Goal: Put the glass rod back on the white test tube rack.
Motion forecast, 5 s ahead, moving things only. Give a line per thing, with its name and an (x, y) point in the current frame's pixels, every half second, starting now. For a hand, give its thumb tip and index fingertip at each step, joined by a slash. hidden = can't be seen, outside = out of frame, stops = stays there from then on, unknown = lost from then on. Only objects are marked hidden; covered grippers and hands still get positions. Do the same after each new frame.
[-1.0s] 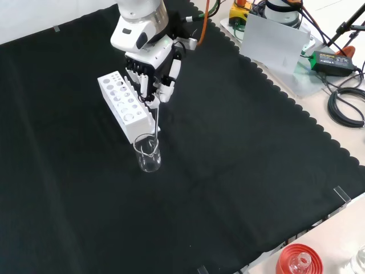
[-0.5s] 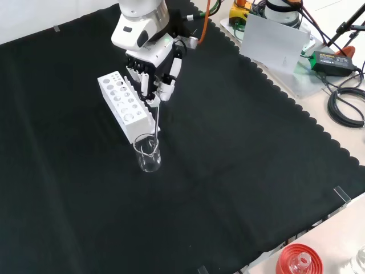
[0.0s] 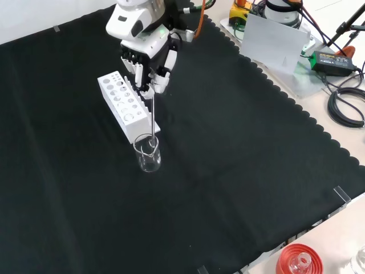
glass rod: (153, 116) (141, 99) (129, 82) (119, 74) (117, 74) (120, 76) (123, 81) (124, 88) (126, 98) (125, 104) (124, 102)
white five-fingered robot hand: (156, 87)/(149, 95) (143, 70)/(137, 78) (131, 53)/(124, 62) (120, 46)/(112, 53) (117, 46)/(110, 53) (121, 49)/(113, 56) (124, 54)/(116, 62) (124, 60)/(117, 68) (124, 70)/(118, 78) (122, 76)/(116, 84) (121, 74)/(115, 82)

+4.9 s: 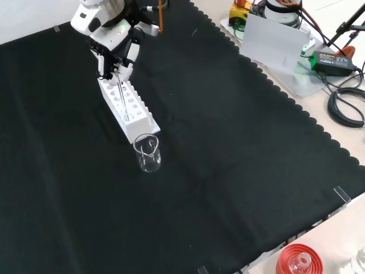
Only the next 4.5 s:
white five-fingered robot hand: (121, 74)/(115, 82) (122, 75)/(116, 83) (124, 78)/(118, 86) (126, 79)/(120, 87) (126, 80)/(120, 88) (127, 79)/(117, 88) (126, 74)/(114, 83) (124, 69)/(111, 78) (123, 63)/(109, 72) (123, 53)/(108, 62)

